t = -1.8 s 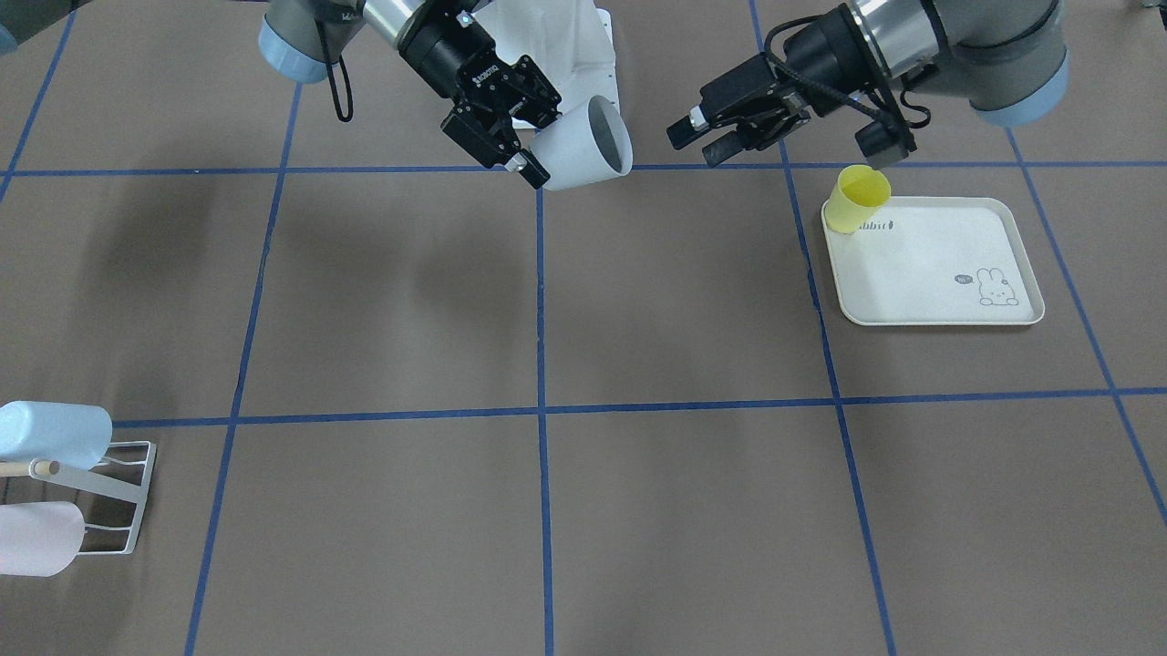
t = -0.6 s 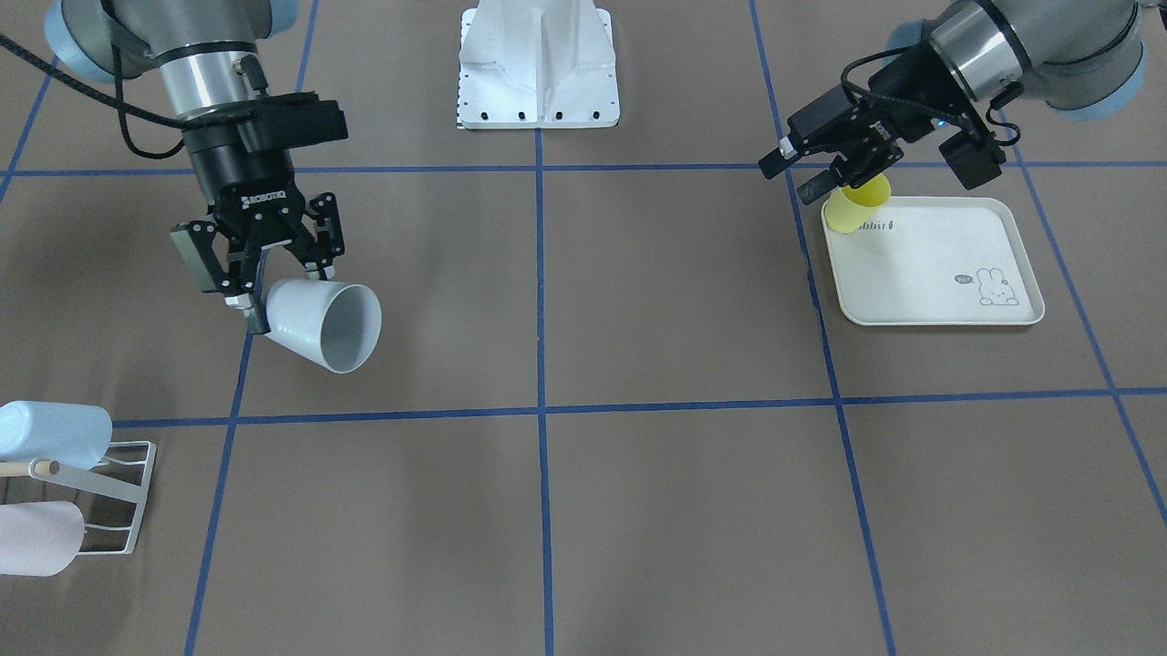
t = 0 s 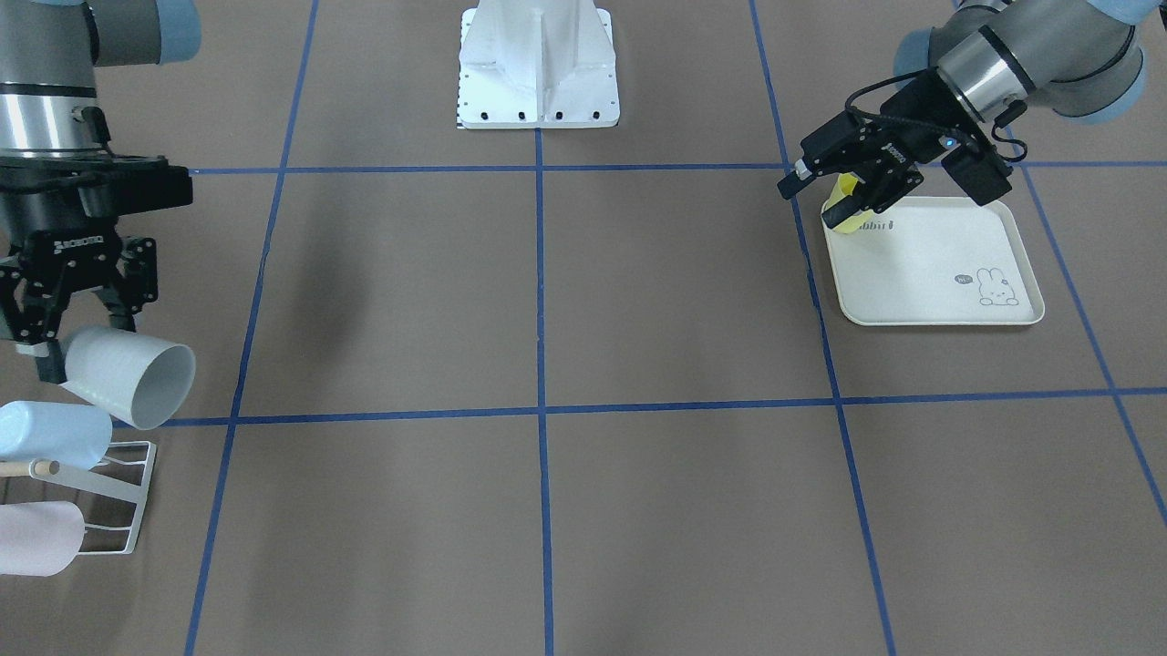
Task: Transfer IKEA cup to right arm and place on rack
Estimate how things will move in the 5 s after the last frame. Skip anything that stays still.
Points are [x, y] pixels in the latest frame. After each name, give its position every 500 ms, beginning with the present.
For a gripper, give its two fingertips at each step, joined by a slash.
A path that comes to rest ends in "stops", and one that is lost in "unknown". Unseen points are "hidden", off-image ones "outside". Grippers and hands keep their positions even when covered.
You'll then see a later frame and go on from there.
robot's right gripper: [117, 357]/[51, 381] outside outside outside outside outside outside outside outside outside outside

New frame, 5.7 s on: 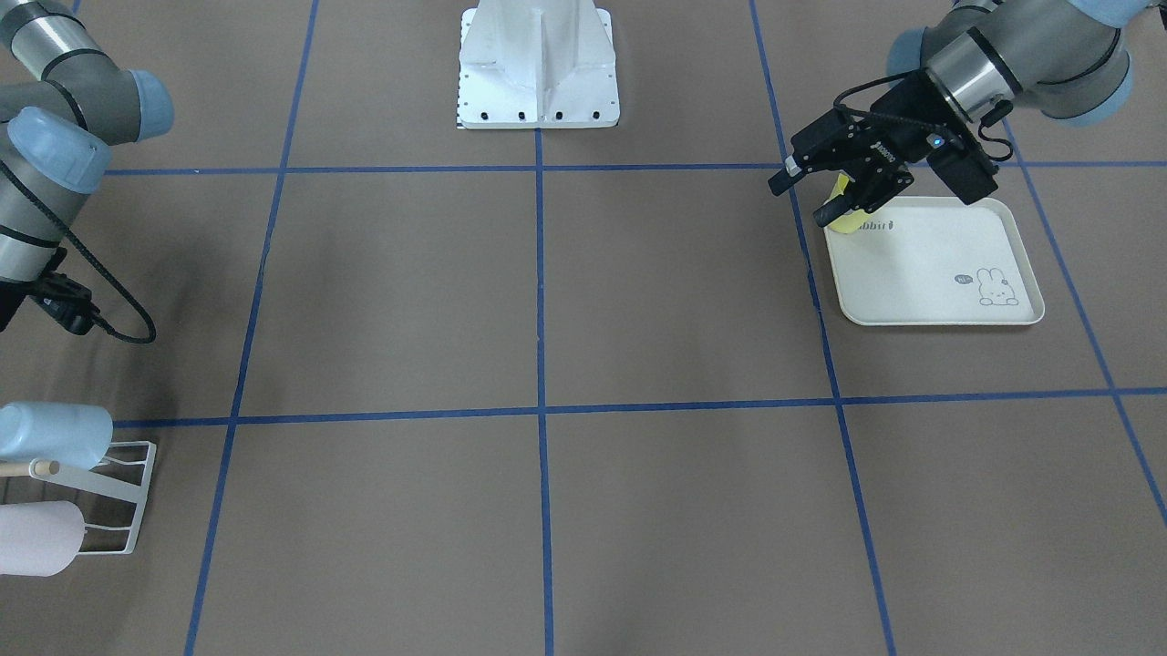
robot's left gripper: [815, 221]/[773, 190] [814, 221]/[772, 190] [814, 220]/[772, 189] [814, 220]/[772, 189] [815, 217]/[773, 184] [826, 217]/[783, 181] [886, 228]/[837, 189] [969, 230]/[913, 194] [994, 220]/[934, 182] [960, 211]/[905, 166] [950, 210]/[896, 175]
robot's right gripper: outside outside outside outside outside outside [32, 359]/outside [130, 321]/[35, 351] [180, 290]/[82, 321] [187, 288]/[92, 320] [199, 284]/[108, 318]

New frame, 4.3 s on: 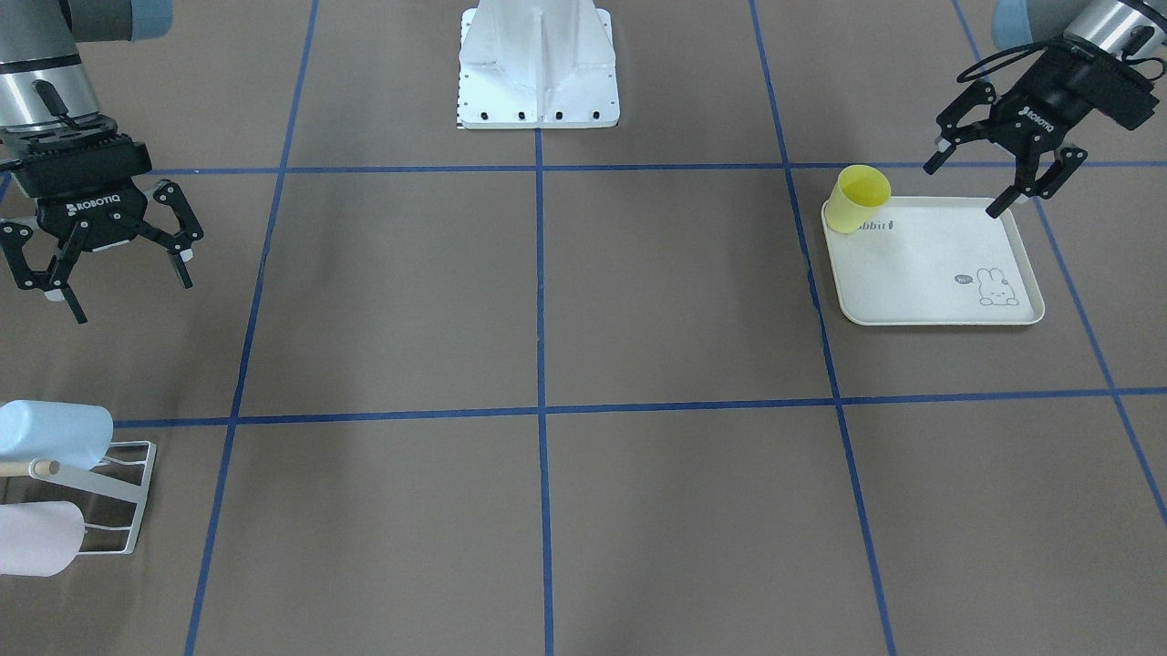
yellow cup: [855, 199] [855, 199] [855, 199] [854, 197] [853, 196] [852, 194] [834, 195] [804, 198] [761, 191] [691, 161] [633, 152]
robot's left gripper: [984, 214]/[926, 174] [951, 209]/[898, 167] [947, 209]/[892, 180] [928, 210]/[873, 186] [907, 208]/[865, 190] [881, 201]/[879, 200] [889, 199]/[888, 199] [889, 198]/[887, 198] [788, 194]/[786, 193] [725, 160]/[723, 159] [672, 164]/[671, 163]
robot's right gripper: [184, 289]/[88, 320] [194, 286]/[102, 319] [201, 284]/[111, 318] [201, 285]/[111, 319] [200, 287]/[110, 322] [199, 290]/[110, 324] [213, 293]/[127, 329] [250, 311]/[173, 353] [322, 297]/[256, 345] [393, 280]/[330, 328] [469, 246]/[412, 287]

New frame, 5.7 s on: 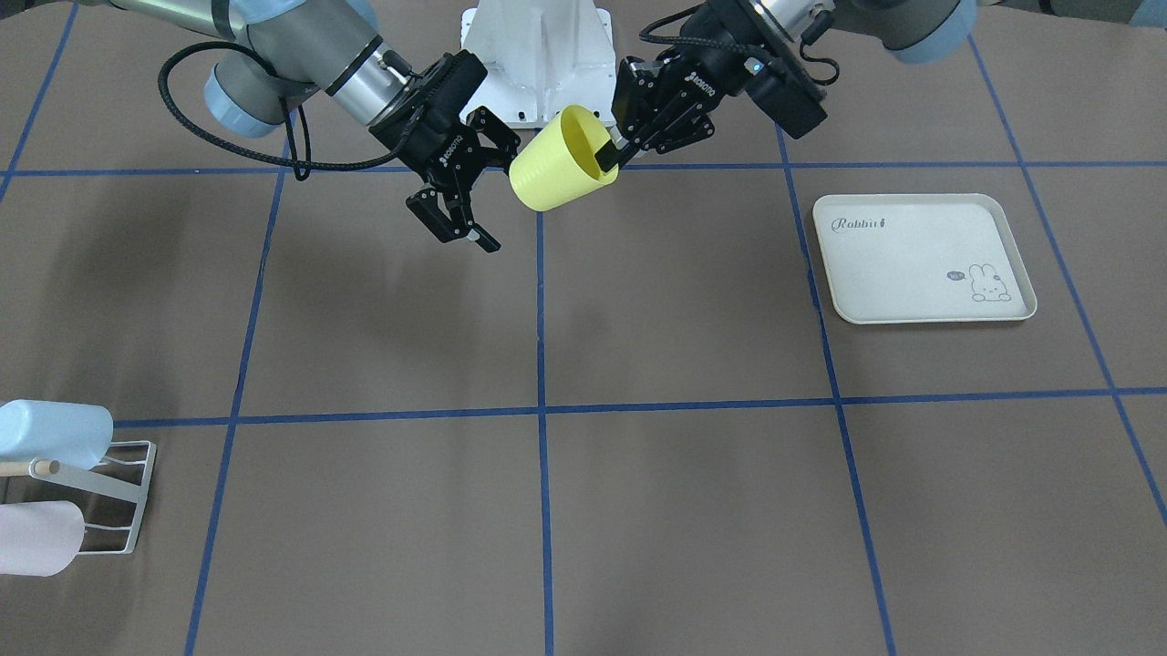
yellow cup: [562, 159] [557, 142] [552, 125] [550, 124] [550, 130] [549, 136] [550, 137] [551, 135] [551, 132] [551, 131] [529, 155]
robot's left gripper: [606, 166]/[604, 166] [595, 147]/[594, 146] [593, 136]/[591, 135] [589, 136]/[587, 135] [588, 146]/[587, 145] [588, 152]/[587, 152] [587, 155]/[585, 154] [588, 154]/[586, 154] [588, 154]/[586, 153] [588, 154]/[586, 153] [600, 158]/[573, 140]
robot's right gripper: [531, 192]/[497, 247] [541, 177]/[508, 234] [539, 166]/[507, 224] [540, 152]/[511, 210] [544, 143]/[516, 201] [546, 133]/[520, 192] [546, 128]/[520, 188] [548, 130]/[524, 184] stops

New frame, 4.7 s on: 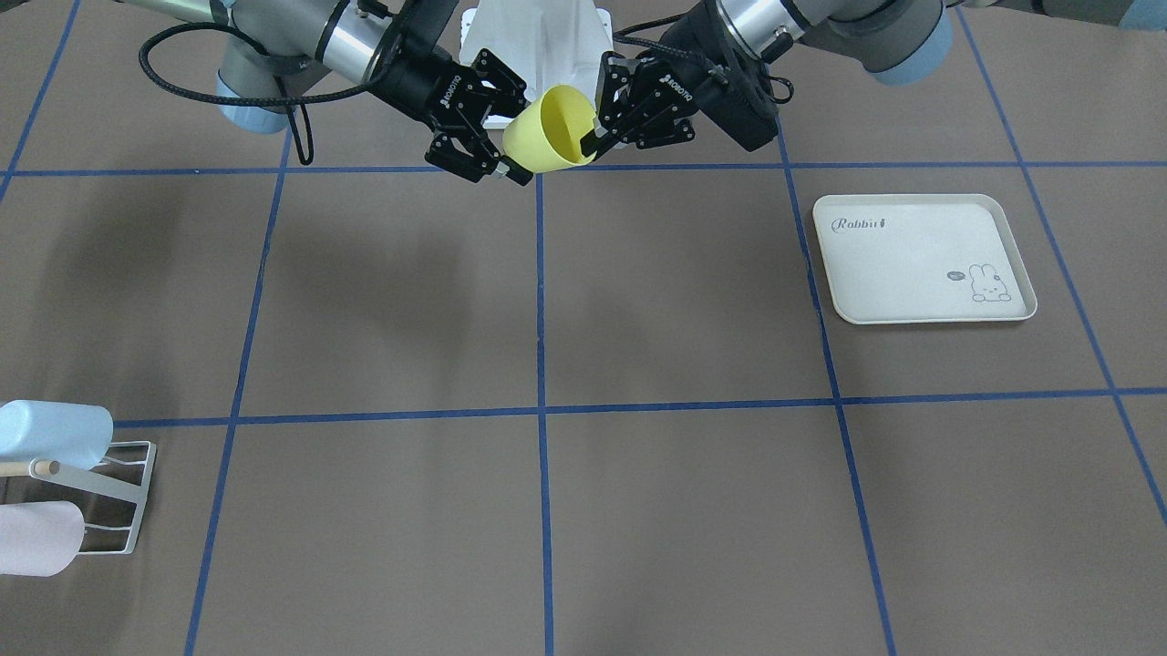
yellow cup: [551, 131] [517, 170] [483, 208] [454, 241] hidden hidden hidden hidden hidden hidden hidden
robot's left gripper: [588, 153]/[585, 151] [611, 160]/[568, 130] [665, 188]/[606, 144] [717, 219]/[659, 174] stops
robot's right gripper: [548, 137]/[530, 178] [547, 139]/[529, 180] [524, 165]/[503, 205] [425, 242]/[393, 285] [204, 318]/[152, 365] outside outside outside outside outside outside

